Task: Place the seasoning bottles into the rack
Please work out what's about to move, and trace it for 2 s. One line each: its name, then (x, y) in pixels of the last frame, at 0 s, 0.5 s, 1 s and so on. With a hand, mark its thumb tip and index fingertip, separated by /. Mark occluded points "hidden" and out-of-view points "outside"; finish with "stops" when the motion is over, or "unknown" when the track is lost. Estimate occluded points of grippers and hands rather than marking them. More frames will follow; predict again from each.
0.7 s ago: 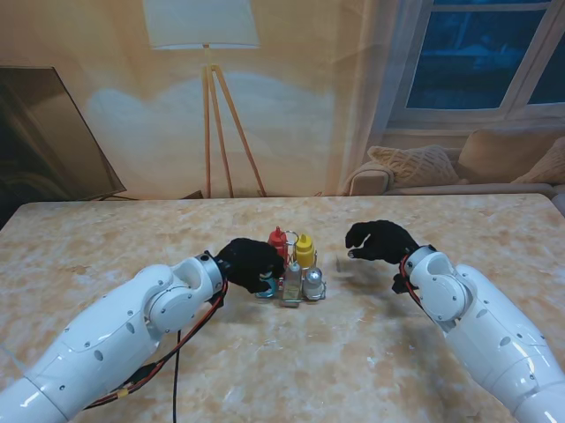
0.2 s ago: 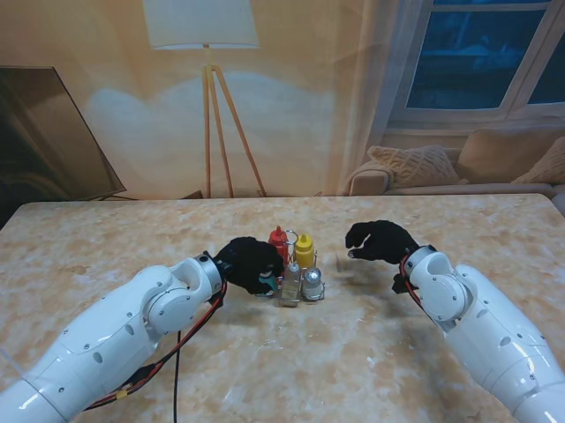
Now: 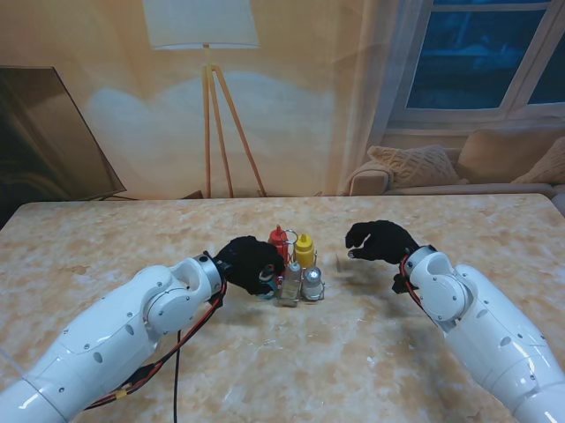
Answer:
left hand: (272, 289)/(281, 274) (268, 281)/(275, 264) (260, 265)/(262, 249) (251, 259)/(250, 242) (242, 252)/(239, 236)

